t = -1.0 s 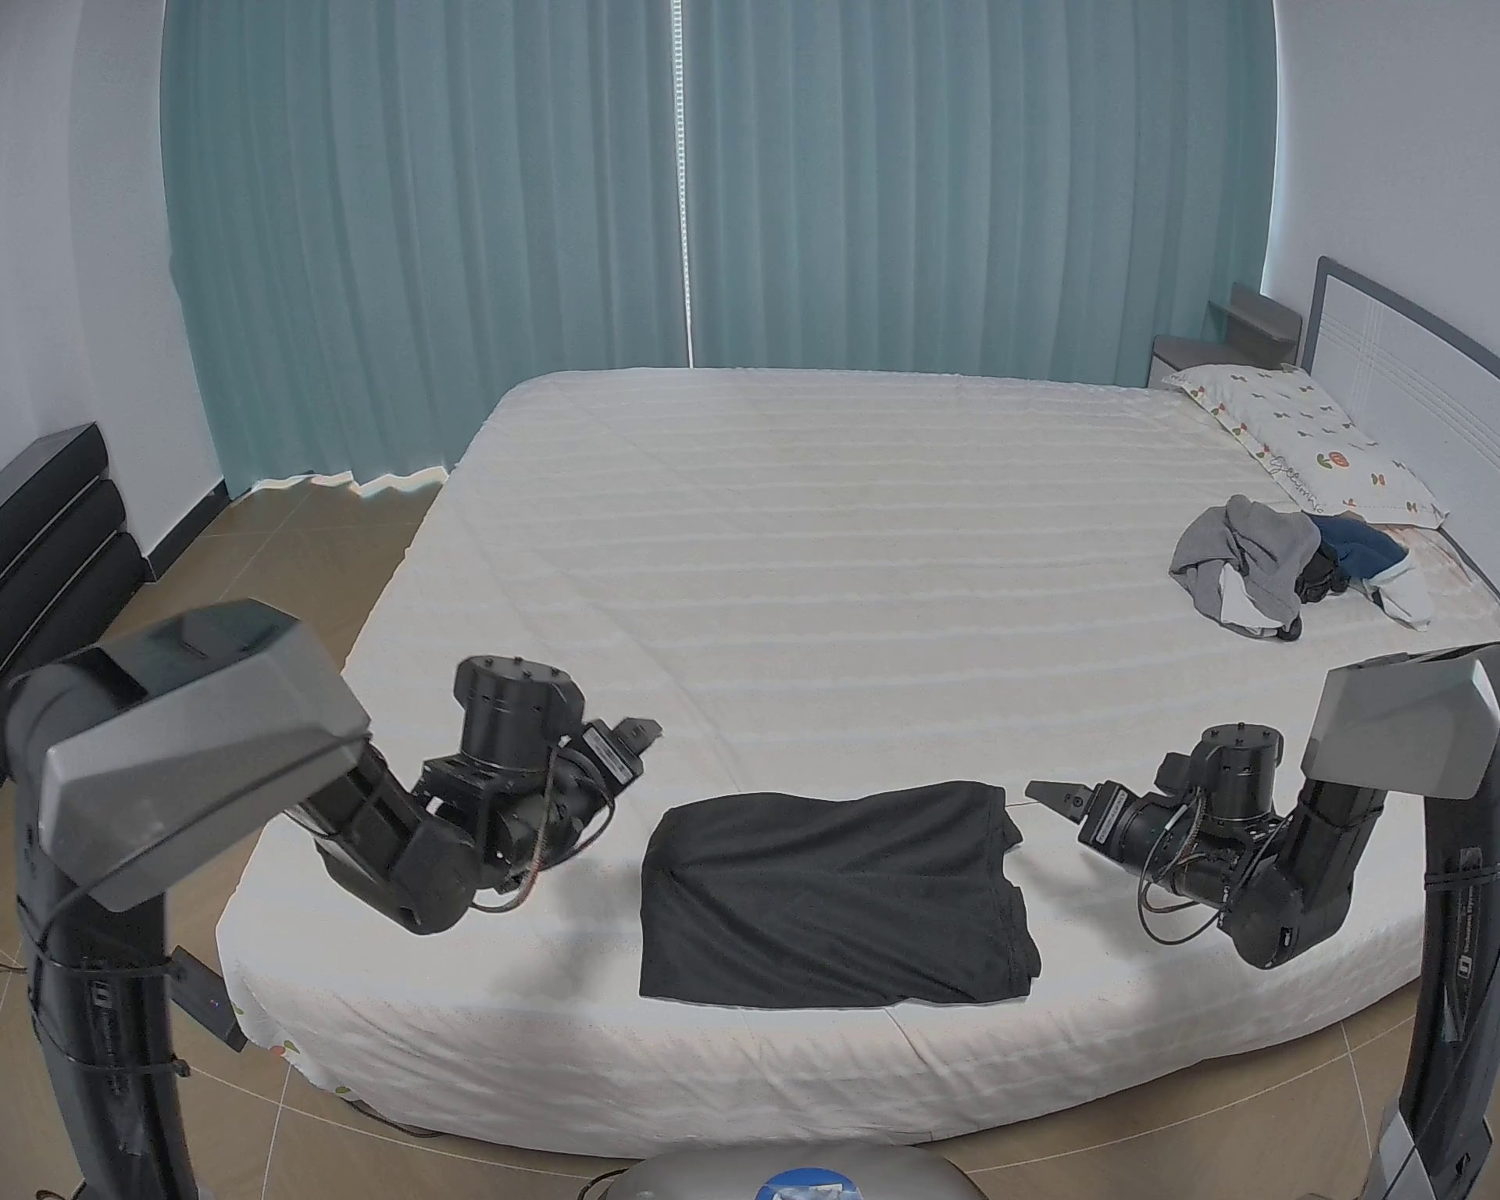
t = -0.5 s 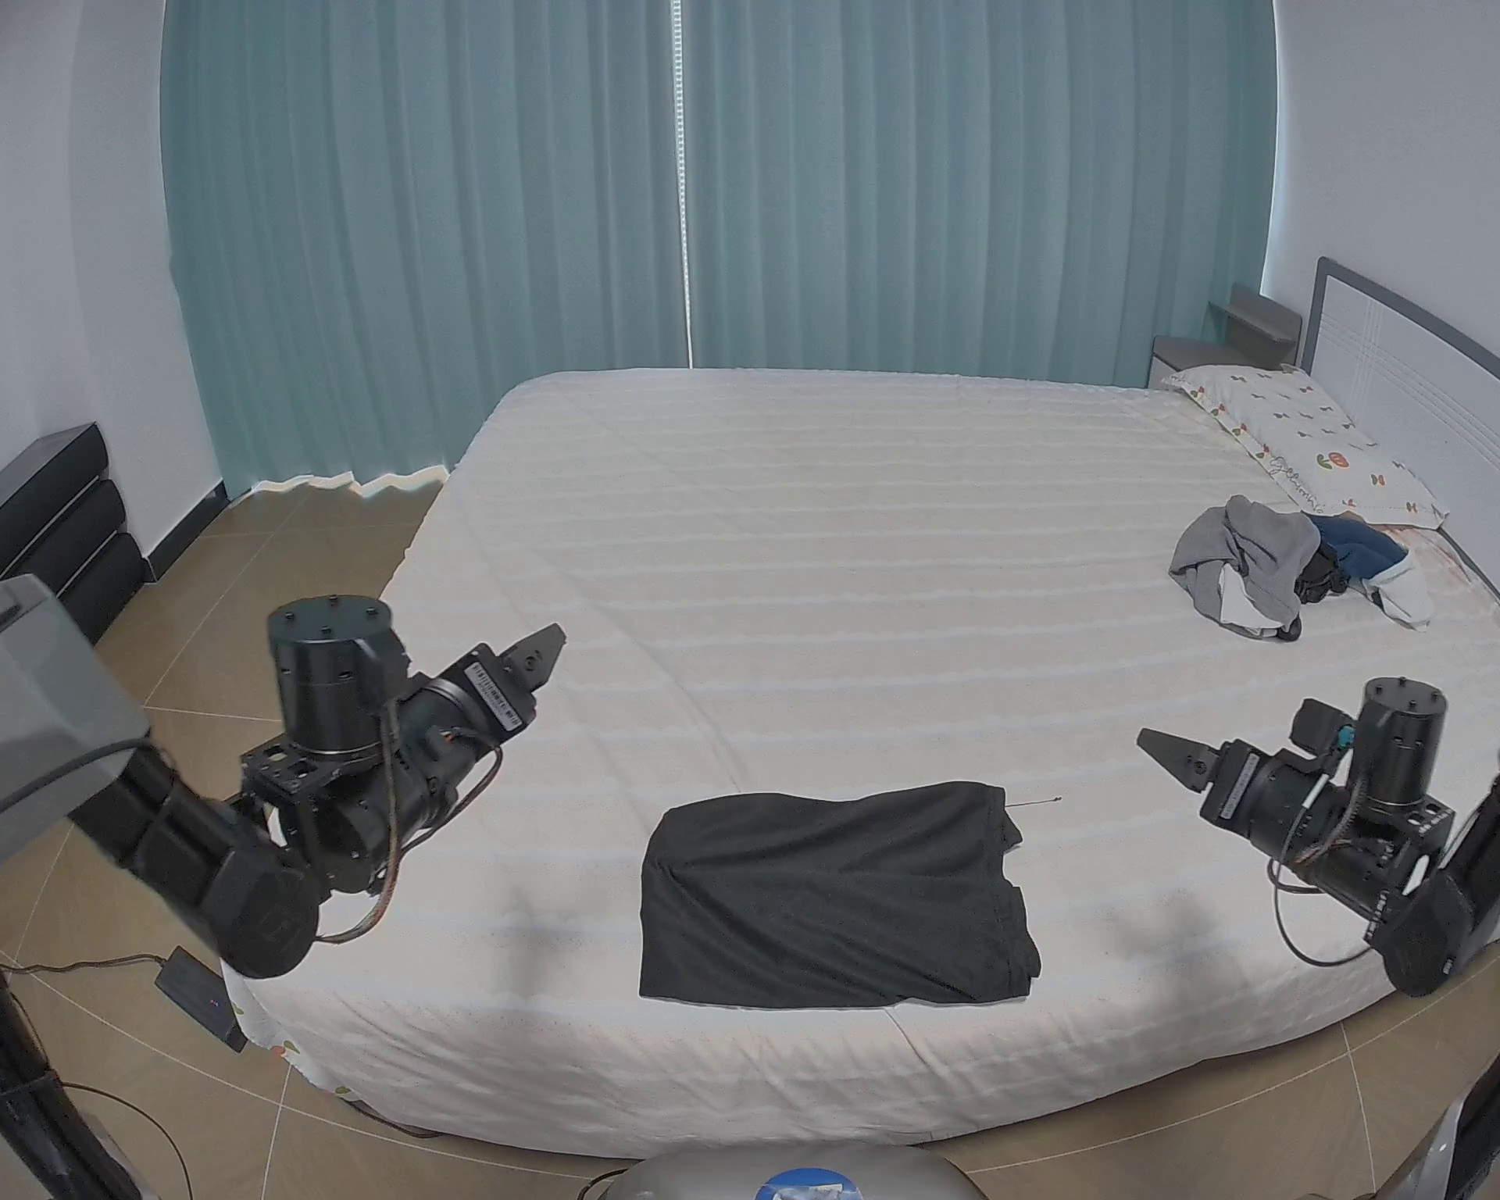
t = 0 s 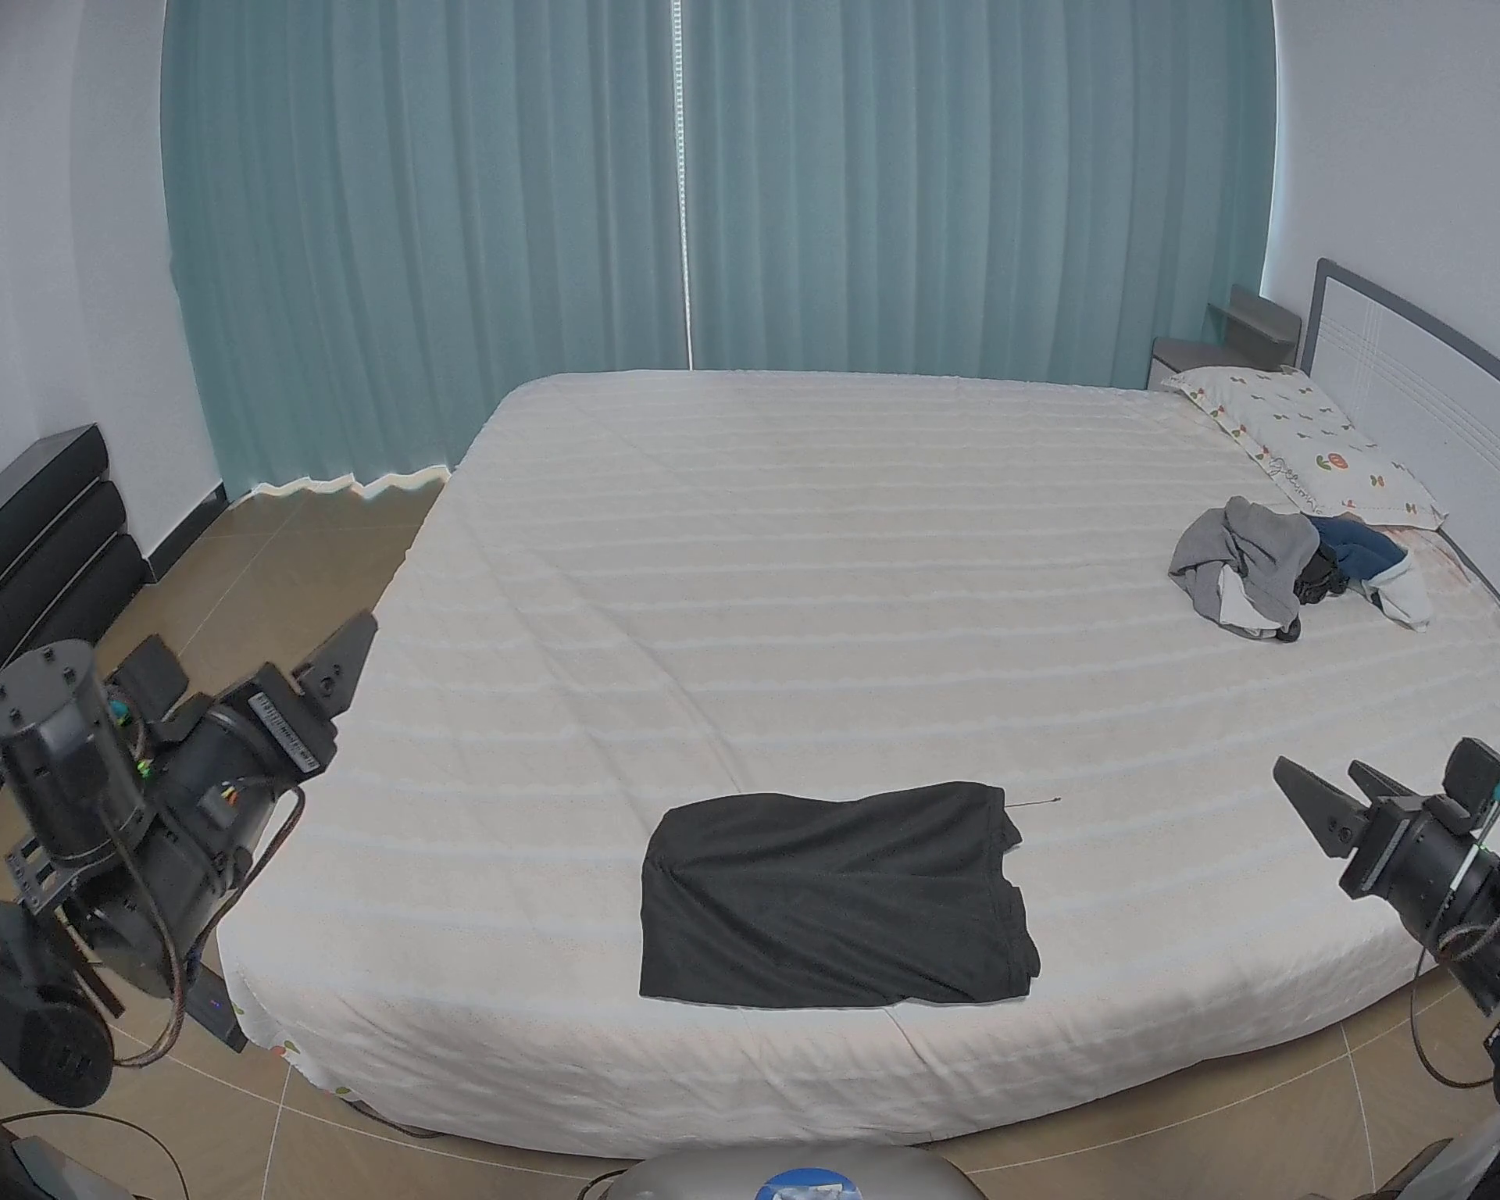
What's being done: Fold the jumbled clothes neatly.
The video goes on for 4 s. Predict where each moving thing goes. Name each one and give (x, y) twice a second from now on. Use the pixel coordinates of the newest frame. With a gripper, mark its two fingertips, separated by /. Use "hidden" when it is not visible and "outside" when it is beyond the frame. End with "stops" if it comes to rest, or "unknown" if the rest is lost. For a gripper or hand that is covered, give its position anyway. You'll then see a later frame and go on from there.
robot's left gripper: (263, 687)/(365, 624) (90, 754)/(187, 720) outside outside outside/(40, 963) outside/(70, 986) (30, 976)/(133, 1020) (79, 1001)/(186, 1064) (76, 1000)/(182, 1060)
robot's right gripper: (1287, 753)/(1357, 761) (1359, 923)/(1428, 892) (1460, 957)/outside outside outside (1486, 970)/outside (1425, 991)/outside (1413, 1003)/(1492, 953) (1411, 1006)/(1490, 953)

